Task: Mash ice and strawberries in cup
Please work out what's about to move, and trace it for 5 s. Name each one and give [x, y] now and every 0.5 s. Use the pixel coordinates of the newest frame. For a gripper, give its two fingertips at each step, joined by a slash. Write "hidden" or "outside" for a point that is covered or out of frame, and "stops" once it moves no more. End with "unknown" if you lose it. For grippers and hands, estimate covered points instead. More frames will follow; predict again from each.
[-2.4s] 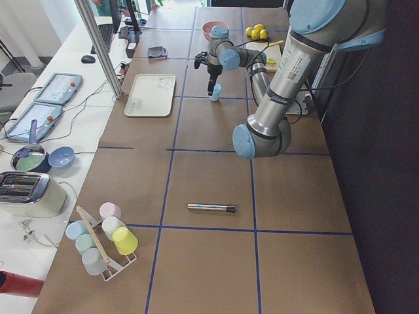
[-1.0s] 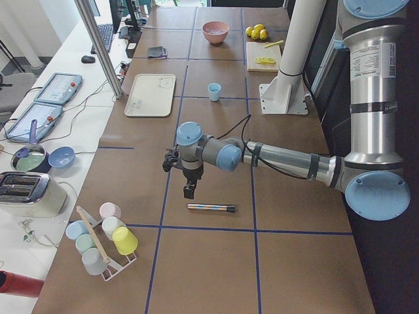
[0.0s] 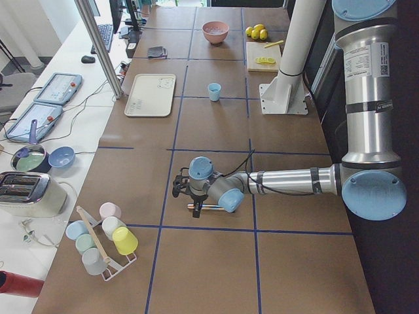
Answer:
steel muddler with black tip: [211, 208] [211, 208] [211, 208] [209, 203] [206, 195] [198, 166] [187, 115] [198, 78] [203, 73] [208, 69] [212, 68]
robot's left gripper: [198, 214]/[201, 195] [202, 214]/[206, 196] [202, 215]/[206, 199] [202, 214]/[206, 200] [201, 206]/[203, 200] [192, 169]/[195, 164] [180, 111]/[184, 107] [191, 73]/[195, 70] [203, 58]/[207, 57] [204, 57]/[209, 57] [210, 62]/[215, 61]

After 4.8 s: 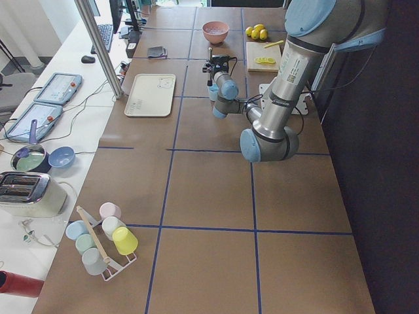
steel muddler with black tip: [210, 67] [214, 69] [215, 71] [216, 72] [213, 68] [209, 61] [206, 67] [204, 88] [202, 115] [201, 151] [199, 186]
robot's left gripper: [208, 61]/[213, 60] [212, 63]/[217, 63] [215, 69]/[219, 68] [215, 69]/[219, 69] [209, 59]/[213, 58] [204, 50]/[209, 49] [200, 62]/[204, 61] [200, 81]/[204, 80] [193, 116]/[196, 113] [187, 158]/[190, 155] [190, 190]/[192, 186]

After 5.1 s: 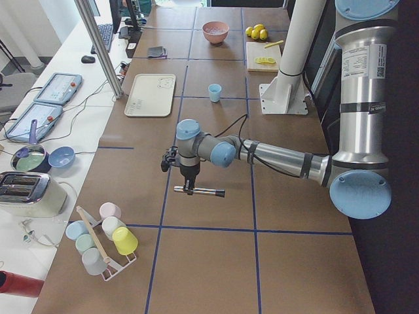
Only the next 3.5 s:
steel muddler with black tip: [199, 191] [197, 208] [198, 210] stops
robot's left gripper: [190, 193]/[192, 188] [189, 211]/[189, 205] [192, 213]/[193, 206] [196, 210]/[199, 193] [189, 218]/[196, 199] [181, 231]/[190, 210] [181, 226]/[188, 203] [186, 233]/[192, 209]

